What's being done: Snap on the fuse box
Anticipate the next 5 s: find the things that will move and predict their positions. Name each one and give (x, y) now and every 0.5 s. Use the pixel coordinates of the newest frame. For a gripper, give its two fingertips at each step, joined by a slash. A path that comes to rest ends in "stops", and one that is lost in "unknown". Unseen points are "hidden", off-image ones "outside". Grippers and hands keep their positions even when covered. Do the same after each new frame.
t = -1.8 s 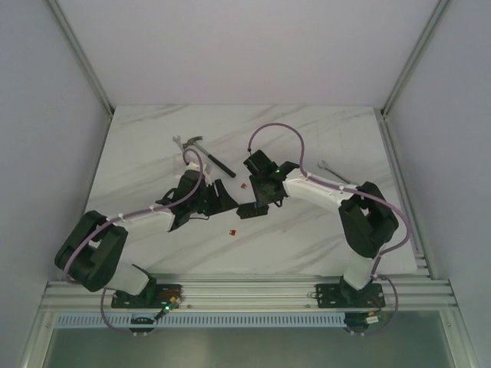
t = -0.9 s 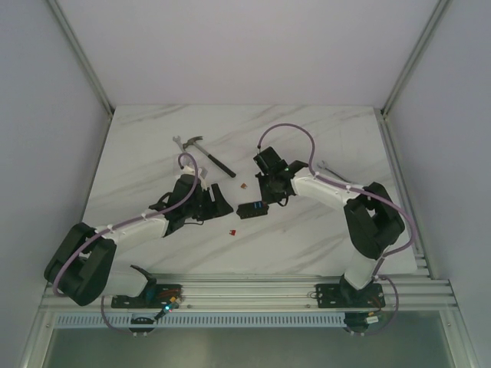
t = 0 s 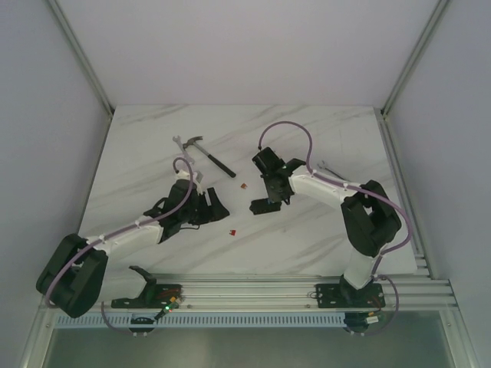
small red fuse: (232, 232) (232, 232) hidden hidden hidden hidden hidden hidden hidden hidden (219, 209)
left gripper: (229, 214)/(220, 203) (219, 217)/(211, 207) (209, 215)/(199, 206) (206, 216)/(196, 207) (206, 217)/(197, 208) (208, 218)/(199, 209) (220, 218)/(210, 210) (223, 217)/(216, 212) (223, 217)/(219, 212) (222, 215)/(221, 213) (219, 209)/(218, 207)
right gripper: (272, 202)/(276, 202) (247, 224)/(251, 223) (234, 235)/(241, 239) (230, 236)/(239, 241) (230, 234)/(238, 239) (231, 234)/(236, 238) (228, 227)/(233, 230) (225, 223)/(228, 226) (223, 219)/(225, 222) (221, 217)/(223, 220) (225, 209)/(227, 213)

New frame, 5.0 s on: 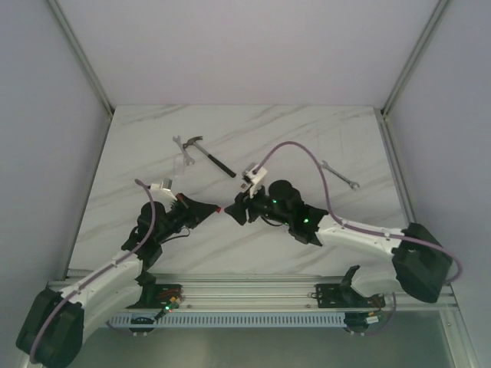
small red fuse: (219, 209) (209, 198) (211, 196) (212, 195) (212, 194) (212, 193) (233, 192) hidden hidden hidden (264, 201)
left gripper: (219, 209)/(218, 207) (209, 198)/(208, 196) (210, 195)/(209, 193) (212, 194)/(210, 192) (211, 193)/(210, 191) (212, 193)/(211, 191) (215, 200)/(214, 198) (236, 198)/(234, 195) (247, 199)/(243, 194) (251, 205)/(246, 200) (252, 205)/(247, 199)
right gripper: (225, 209)/(227, 212) (219, 200)/(221, 202) (214, 194)/(216, 198) (212, 192)/(214, 195) (212, 192)/(213, 195) (212, 192)/(213, 195) (232, 190)/(233, 193) (255, 198)/(257, 198) (260, 196)/(263, 196) (262, 199)/(265, 198) (262, 201)/(265, 200)

